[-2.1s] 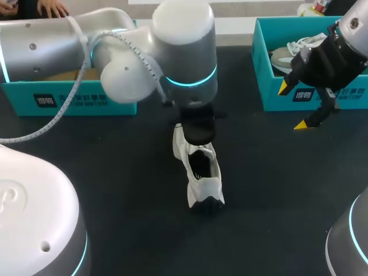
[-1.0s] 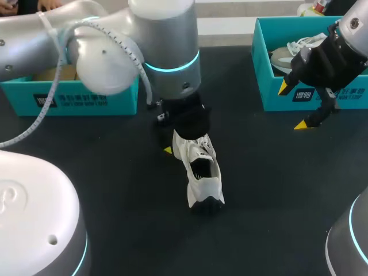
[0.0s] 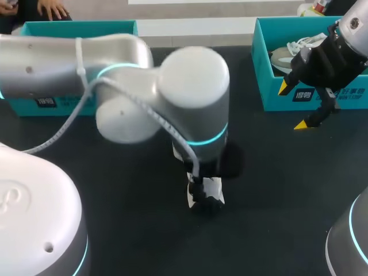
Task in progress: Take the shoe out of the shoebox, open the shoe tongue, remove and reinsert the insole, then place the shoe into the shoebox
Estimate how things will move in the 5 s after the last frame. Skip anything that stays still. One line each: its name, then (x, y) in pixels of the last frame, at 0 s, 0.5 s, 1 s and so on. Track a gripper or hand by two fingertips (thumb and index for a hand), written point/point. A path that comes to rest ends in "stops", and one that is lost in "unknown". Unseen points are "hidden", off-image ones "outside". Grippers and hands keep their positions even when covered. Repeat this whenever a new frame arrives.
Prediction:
white sneaker with black logo: (198, 167) (198, 167) (190, 160) (181, 136) (175, 105) (173, 92) (157, 75) (120, 50) (73, 35) (58, 31) (45, 28)
robot's left gripper: (206, 168)/(200, 199) (205, 176)/(211, 201) (207, 193)/(208, 201) (201, 175)/(201, 178) (182, 134)/(181, 136) (179, 121)/(178, 123) (159, 101)/(157, 103) (104, 63)/(102, 64) (50, 48)/(48, 49) (37, 45)/(34, 46) (28, 42)/(25, 43)

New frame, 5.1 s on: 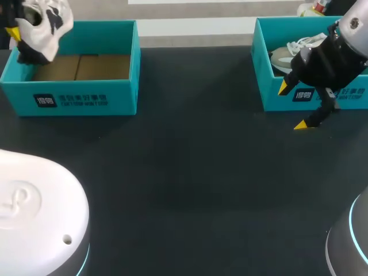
white sneaker with black logo: (43, 28) (38, 25) (34, 22) (30, 19) (37, 28) (39, 35) (41, 36) (48, 30) (58, 39) (60, 47) (61, 49)
human hand on the right: outside outside outside outside (38, 9)/(50, 14) (37, 10)/(48, 15) (36, 9)/(46, 15) outside (34, 9)/(43, 13) outside outside
robot's left gripper: (21, 41)/(18, 42) (1, 32)/outside outside outside outside outside outside outside (9, 29)/(6, 28) (12, 36)/(9, 35) (14, 37)/(11, 35)

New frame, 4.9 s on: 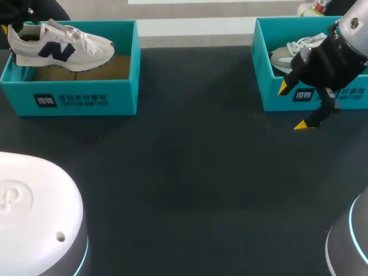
white sneaker with black logo: (60, 47) (65, 54) (69, 60) (69, 70) (69, 74) (70, 78) (71, 81) stops
robot's left gripper: (12, 36)/(9, 35) (20, 46)/(17, 45) (25, 52)/(22, 51) (24, 65)/(21, 63) (23, 70)/(20, 68) (26, 76)/(24, 74) (29, 81)/(26, 79) (32, 82)/(22, 78) (39, 75)/(24, 69) (30, 54)/(5, 50) (23, 46)/outside
robot's right gripper: (297, 130)/(282, 99) (297, 130)/(282, 99) (297, 130)/(282, 99) (297, 130)/(282, 99) (297, 130)/(282, 99) (297, 130)/(282, 99) (297, 130)/(282, 99) (297, 130)/(282, 99) (297, 130)/(282, 99) (297, 130)/(282, 99) (315, 88)/(315, 62)

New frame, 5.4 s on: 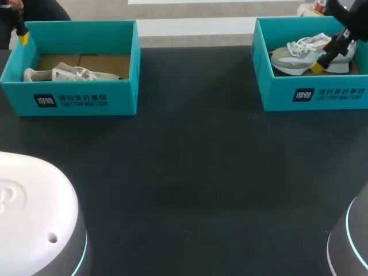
beige and white sneaker: (314, 55) (314, 55) (314, 55) (314, 55) (314, 55) (314, 55) (314, 55) (314, 55) (315, 53) (321, 44) (322, 27)
robot's right gripper: (313, 73)/(323, 55) (311, 59)/(335, 52) (330, 20)/(359, 17) (339, 24)/outside (340, 22)/outside (341, 33)/outside (340, 43)/(366, 41) (346, 48)/(359, 46) (352, 50)/(355, 49) (359, 36)/(362, 35) outside

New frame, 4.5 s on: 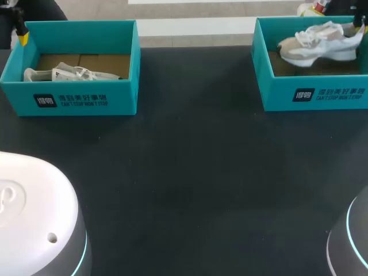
beige and white sneaker: (321, 44) (322, 27) (321, 15) (309, 15) (281, 30) (263, 47) (257, 53) (242, 66) (224, 80) (206, 99) (190, 137)
robot's right gripper: (359, 36)/(362, 35) outside outside (358, 1)/(361, 1) (331, 21)/(334, 21) (313, 40)/(316, 39) (313, 41)/(317, 41) (280, 66)/(284, 65) (267, 85)/(271, 85) (266, 84)/(270, 84) (251, 106)/(254, 106)

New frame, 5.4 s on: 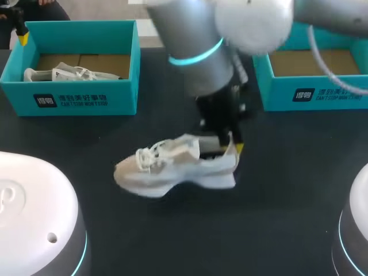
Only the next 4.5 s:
beige and white sneaker: (178, 167) (173, 190) (182, 172) (188, 171) stops
robot's right gripper: (235, 153)/(238, 152) (224, 177)/(227, 176) (232, 160)/(235, 159) (238, 165)/(241, 165) (226, 162)/(248, 162) (217, 138)/(253, 140) (223, 142)/(259, 140) (220, 147)/(252, 131) (213, 146)/(236, 121) (221, 148)/(231, 118)

